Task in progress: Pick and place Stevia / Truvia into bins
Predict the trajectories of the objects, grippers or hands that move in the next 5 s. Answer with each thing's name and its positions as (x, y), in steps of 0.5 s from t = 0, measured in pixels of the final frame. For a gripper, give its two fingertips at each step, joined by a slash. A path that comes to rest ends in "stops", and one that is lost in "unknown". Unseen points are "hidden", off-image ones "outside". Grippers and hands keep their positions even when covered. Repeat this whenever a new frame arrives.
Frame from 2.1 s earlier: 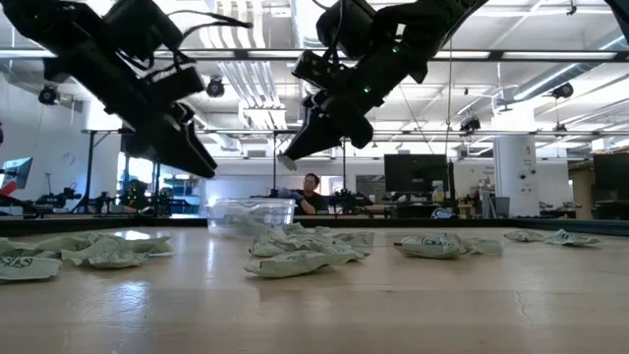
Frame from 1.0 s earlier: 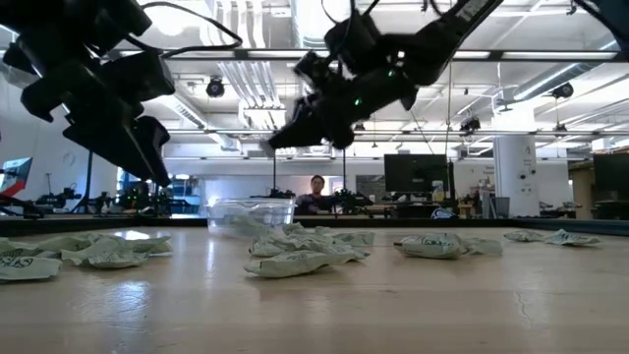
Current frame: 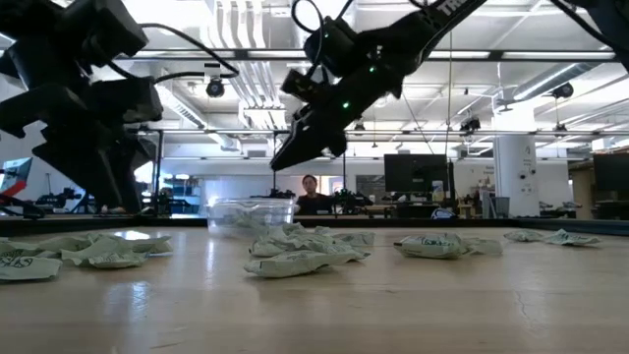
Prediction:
pale green sweetener packet: (102, 240) (106, 239) (111, 237) (140, 214) (169, 191) (224, 158) (234, 174) (242, 187) (250, 205) (253, 212) (253, 212)
robot's left gripper: (133, 208)/(116, 203) (111, 240)/(89, 239) (113, 234)/(97, 233) (110, 230)/(110, 230) (180, 187)/(179, 187) (221, 157)/(221, 157) (234, 171)/(234, 172) (241, 184)/(241, 184) (249, 182)/(246, 190) (231, 145)/(227, 153) (219, 124)/(214, 130)
robot's right gripper: (274, 168)/(273, 165) (310, 174)/(307, 173) (316, 178)/(313, 178) (317, 179)/(315, 179) (350, 193)/(348, 194) (356, 196)/(354, 197) (363, 196)/(361, 197) (386, 200)/(386, 199) (438, 183)/(439, 181) (506, 219)/(508, 216) (526, 225)/(529, 222)

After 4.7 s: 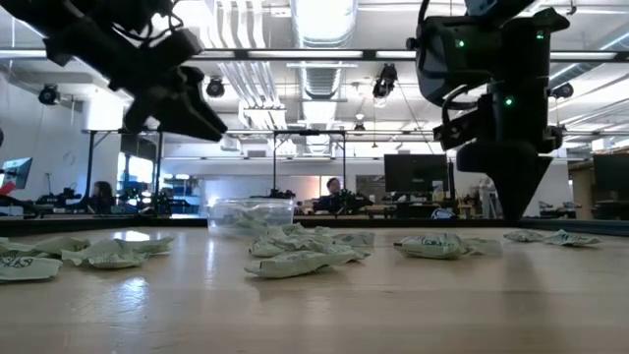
pale green sweetener packet: (524, 236) (516, 236) (509, 237) (503, 237) (492, 237) (458, 228) (394, 190) (306, 135) (286, 156) (278, 164) (273, 187)
robot's left gripper: (223, 130)/(218, 137) (220, 129)/(214, 135) (220, 129)/(214, 135) (220, 129)/(214, 135) (220, 130)/(214, 136) (220, 130)/(214, 136) (215, 136)/(209, 142) (200, 152)/(194, 153) (172, 161)/(163, 156) (164, 183)/(151, 179) (156, 197)/(142, 193)
robot's right gripper: (514, 221)/(517, 218) (521, 229)/(525, 226) (497, 237)/(505, 231) (494, 241)/(505, 234) (487, 243)/(494, 240) (464, 230)/(465, 230) (396, 194)/(396, 194) (303, 130)/(303, 130) (288, 159)/(288, 158) (275, 160)/(275, 160) (273, 169)/(273, 166)

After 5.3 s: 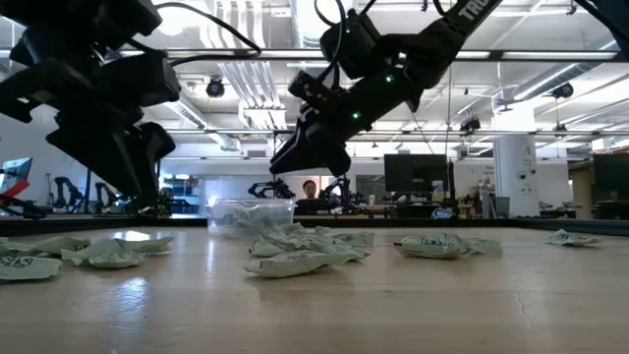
pale green sweetener packet: (142, 246) (142, 246) (136, 247) (120, 249) (117, 243) (152, 210) (214, 170) (232, 174) (236, 190) (239, 213) (239, 213)
pale green sweetener packet: (59, 244) (59, 244) (55, 243) (41, 242) (43, 241) (69, 240) (90, 241) stops
robot's left gripper: (152, 195)/(136, 191) (158, 214)/(134, 208) (173, 238)/(150, 235) (155, 246)/(142, 245) (140, 248)/(140, 248) (191, 201)/(191, 201) (243, 138)/(243, 138) (248, 166)/(248, 166) (252, 179)/(252, 179) (253, 176)/(250, 185) (250, 167)/(247, 175)
robot's right gripper: (272, 170)/(272, 164) (309, 173)/(306, 168) (324, 174)/(321, 171) (326, 176)/(323, 173) (327, 177)/(325, 175) (326, 177)/(324, 175) (327, 177)/(325, 175) (334, 181)/(333, 180) (343, 182)/(342, 182) (379, 197)/(380, 198) (472, 210)/(476, 208)

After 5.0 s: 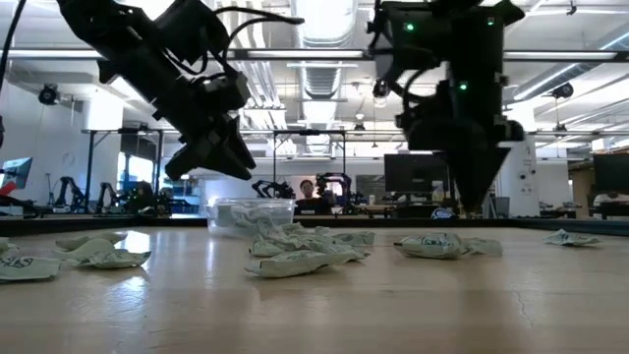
pale green sweetener packet: (570, 239) (570, 239) (570, 239) (572, 239) (568, 230) (519, 206) (454, 185) (379, 165) (314, 151) (290, 164) (269, 181)
robot's left gripper: (250, 167)/(247, 175) (238, 152)/(235, 160) (236, 152)/(232, 159) (236, 152)/(232, 159) (235, 153)/(231, 160) (229, 155)/(225, 162) (208, 153)/(204, 159) (172, 168)/(164, 169) (151, 189)/(142, 189) (148, 178)/(138, 176) (148, 179)/(137, 177)
robot's right gripper: (472, 210)/(476, 208) (536, 209)/(542, 206) (550, 230)/(566, 220) (556, 244)/(574, 233) (552, 247)/(559, 241) (525, 228)/(525, 228) (395, 150)/(395, 150) (331, 130)/(331, 130) (297, 142)/(297, 142) (279, 157)/(279, 157) (254, 178)/(254, 178)

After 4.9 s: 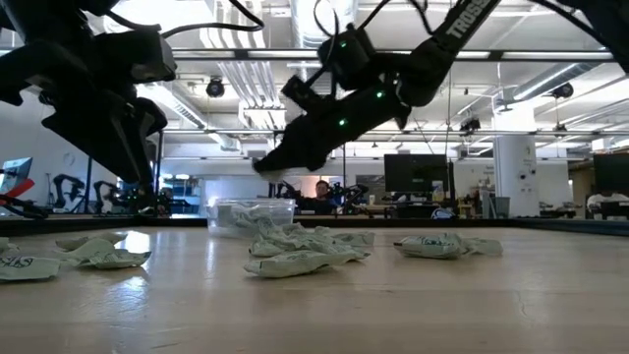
pale green sweetener packet: (270, 174) (261, 209) stops
pale green sweetener packet: (90, 241) (90, 241) (90, 241) (91, 240) (95, 242) (98, 241) (103, 241) (108, 242) (111, 242) stops
robot's left gripper: (148, 179)/(137, 177) (145, 179)/(134, 177) (115, 187)/(99, 185) (102, 230)/(84, 234) (118, 234)/(100, 240) (121, 228)/(109, 232) (124, 231)/(121, 233) (131, 232)/(127, 234) (134, 225)/(130, 227) (139, 223)/(136, 225) (138, 230)/(135, 232)
robot's right gripper: (256, 169)/(256, 169) (253, 188)/(255, 187) (279, 176)/(279, 173) (334, 160)/(328, 161) (365, 122)/(359, 125) (371, 112)/(365, 114) stops

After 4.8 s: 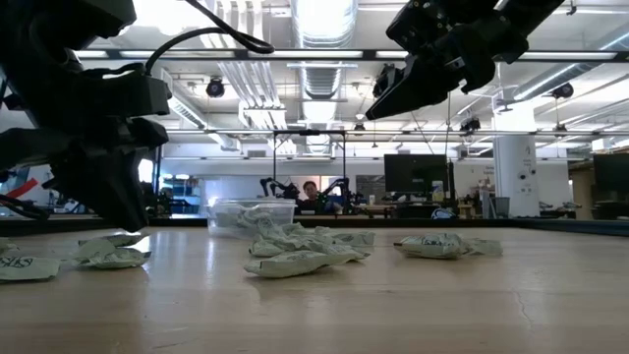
pale green sweetener packet: (112, 241) (118, 239) (115, 243) (117, 242) (119, 241) (116, 240) (143, 221) (215, 190) (242, 194) (242, 202) (242, 204)
robot's left gripper: (141, 222)/(138, 224) (137, 245)/(134, 247) (141, 232)/(141, 232) (162, 203)/(162, 203) (157, 211)/(140, 221) (149, 239)/(131, 248) (152, 235)/(152, 235) (247, 156)/(247, 157) (253, 187)/(253, 189) (241, 191)/(236, 201) (240, 158)/(235, 165)
robot's right gripper: (372, 116)/(368, 118) (372, 116)/(368, 118) (372, 116)/(368, 118) (372, 116)/(368, 117) (372, 116)/(368, 117) (372, 116)/(367, 117) (372, 116)/(367, 117) (358, 115)/(354, 117) (353, 144)/(351, 147) (344, 191)/(341, 191) (324, 223)/(323, 218)

